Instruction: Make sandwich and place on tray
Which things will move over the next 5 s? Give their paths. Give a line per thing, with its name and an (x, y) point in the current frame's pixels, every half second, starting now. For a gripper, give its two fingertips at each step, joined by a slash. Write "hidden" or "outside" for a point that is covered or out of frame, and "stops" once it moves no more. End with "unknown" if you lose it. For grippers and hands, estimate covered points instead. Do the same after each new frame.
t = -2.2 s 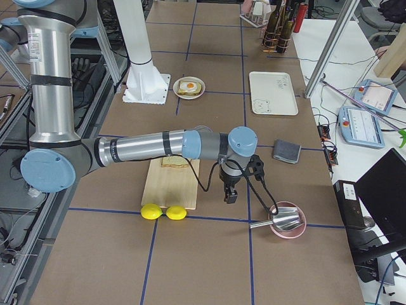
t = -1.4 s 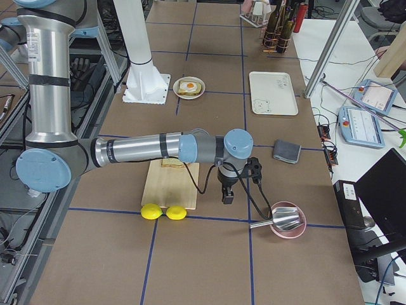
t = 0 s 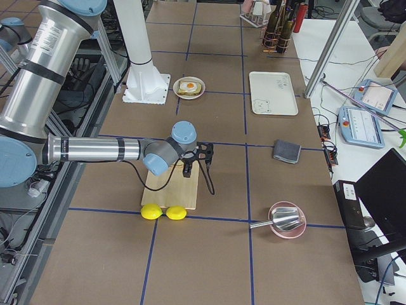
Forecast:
plain bread slice: (175, 161) (175, 161) (175, 161) (175, 160) (176, 158) (177, 155) (179, 145) (184, 120) (188, 95) (190, 84) (190, 84)
robot's right gripper: (185, 153)/(181, 168) (182, 151)/(178, 165) (178, 156)/(174, 166) (176, 158)/(173, 167) (175, 160)/(173, 167) (174, 161)/(174, 161) (176, 137)/(176, 137) (188, 99)/(188, 99) (187, 82)/(187, 82) stops

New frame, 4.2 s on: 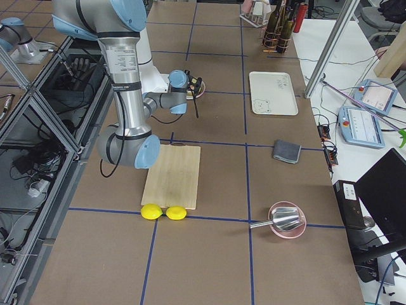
plain bread slice: (190, 85) (190, 84) (190, 84) (190, 83) (190, 83) (190, 83) (190, 83) (190, 83) (189, 84) (189, 84) (198, 81)
round white plate: (189, 88) (189, 88) (189, 88) (189, 88) (189, 88) (189, 88) (189, 88) (189, 88) (189, 89) (188, 89) (197, 87)
bread slice with fried egg: (189, 88) (189, 88) (189, 88) (189, 88) (189, 88) (189, 88) (189, 88) (189, 88) (189, 89) (188, 89) (198, 87)
robot's left gripper: outside outside outside (233, 13)/(231, 15) (212, 41)/(211, 42) (192, 68)/(192, 70) (187, 75)/(187, 77) (185, 78)/(185, 79) (184, 80)/(184, 81) (184, 81)/(184, 82) (190, 79)/(190, 79)
robot's right gripper: (185, 83)/(185, 83) (186, 83)/(185, 84) (186, 84)/(186, 85) (190, 81)/(188, 89) (211, 91)/(206, 102) (222, 102)/(215, 118) (222, 105)/(215, 121) stops

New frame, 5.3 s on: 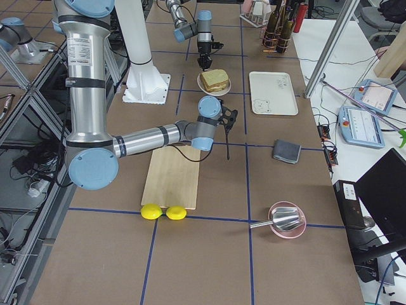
plain bread slice: (215, 77) (240, 79) (259, 80) (267, 82) (270, 83) stops
round white plate: (214, 83) (239, 85) (259, 86) (267, 87) (271, 89) stops
bread slice with fried egg: (214, 83) (239, 84) (259, 86) (266, 87) (270, 88) stops
robot's left gripper: (201, 76)/(201, 76) (226, 81)/(227, 81) (247, 81)/(248, 81) (252, 84)/(253, 84) (254, 86)/(255, 86) (252, 86)/(257, 86) (243, 77)/(249, 77) (229, 57)/(232, 57) (231, 30)/(231, 32) (237, 6)/(234, 10) outside/(229, 2)
robot's right gripper: (219, 109)/(212, 125) (218, 109)/(211, 125) (218, 110)/(211, 126) (218, 110)/(212, 126) (218, 110)/(211, 126) (218, 110)/(212, 126) (219, 110)/(212, 126) (228, 125)/(222, 142) (233, 153)/(233, 173) (224, 164)/(226, 184) (211, 166)/(213, 187)

